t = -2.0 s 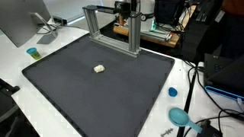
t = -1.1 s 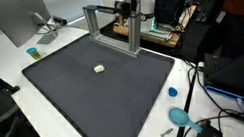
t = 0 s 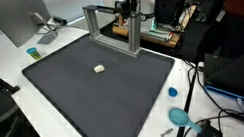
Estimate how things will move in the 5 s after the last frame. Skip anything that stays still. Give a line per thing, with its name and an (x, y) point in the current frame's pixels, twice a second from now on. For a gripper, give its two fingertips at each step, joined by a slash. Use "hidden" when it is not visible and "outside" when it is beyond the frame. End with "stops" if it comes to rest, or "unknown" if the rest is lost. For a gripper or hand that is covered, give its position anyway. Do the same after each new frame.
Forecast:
gripper: outside/(126, 3) outside/(126, 3) outside/(126, 2) (114, 2)/(125, 5) (114, 2)/(125, 4) (116, 1)/(129, 3) (117, 2)/(127, 4) (115, 2)/(125, 6) (117, 6)/(124, 8) stops

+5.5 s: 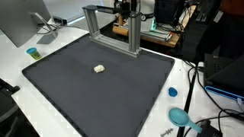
wooden roller with black grip block: (121, 22) (113, 22) (107, 23) (108, 31) (108, 40) (108, 51) (115, 51) (108, 52) (87, 50) (85, 51) (91, 52)
gripper: (117, 6)/(123, 8) outside (104, 2)/(111, 4) (108, 6)/(115, 8) (103, 24)/(109, 27) (105, 34)/(112, 37) (112, 36)/(120, 39) (103, 36)/(110, 40) (83, 33)/(88, 37) (84, 35)/(90, 40) (88, 36)/(93, 41)

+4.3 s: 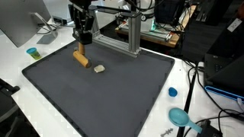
wooden roller with black grip block: (82, 50) (88, 51) (91, 52) (86, 50) (84, 49) (88, 50) (92, 51) (96, 52) (97, 55) (94, 58) (96, 57)
gripper: (79, 33)/(84, 38) (88, 36)/(93, 41) (88, 36)/(93, 41) (85, 35)/(89, 39) (66, 29)/(68, 33) (70, 32)/(73, 37) (89, 35)/(94, 38) (93, 39)/(99, 42) (92, 41)/(97, 44) (90, 45)/(94, 48) (91, 44)/(96, 47)

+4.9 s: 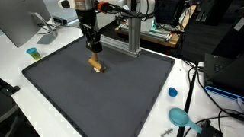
wooden roller with black grip block: (95, 58) (99, 55) (103, 52) (105, 50) (101, 53) (98, 56) (97, 57) (96, 58) (93, 62) (91, 55) (93, 55)
gripper: (91, 44)/(95, 47) (92, 43)/(97, 46) (97, 43)/(102, 45) (99, 35)/(106, 38) (91, 39)/(96, 42) (93, 43)/(98, 46) (93, 44)/(99, 46) (91, 46)/(96, 49) (88, 49)/(92, 52) (84, 38)/(89, 41) (90, 42)/(95, 45)

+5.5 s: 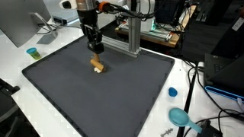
wooden roller with black grip block: (97, 58) (100, 56) (103, 56) (103, 51) (99, 54) (101, 55) (101, 56) (97, 59) (92, 62) (94, 58) (96, 56)
gripper: (92, 45)/(97, 48) (94, 44)/(100, 47) (97, 44)/(102, 47) (98, 37)/(103, 40) (96, 40)/(101, 43) (98, 42)/(104, 45) (98, 43)/(104, 46) (94, 46)/(99, 49) (89, 48)/(94, 51) (89, 41)/(94, 44) (94, 45)/(98, 48)

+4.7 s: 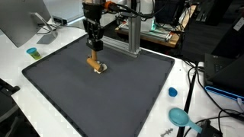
wooden roller with black grip block: (94, 56) (96, 57) (99, 57) (100, 56) (102, 55) (102, 52) (99, 45) (99, 39) (97, 44) (96, 48) (99, 49)
gripper: (91, 42)/(96, 45) (94, 45)/(99, 48) (95, 44)/(100, 47) (95, 44)/(101, 47) (98, 43)/(103, 47) (98, 43)/(104, 46) (93, 29)/(100, 32) (92, 26)/(101, 26) (87, 34)/(96, 32) (90, 39)/(99, 37) (95, 45)/(103, 43)

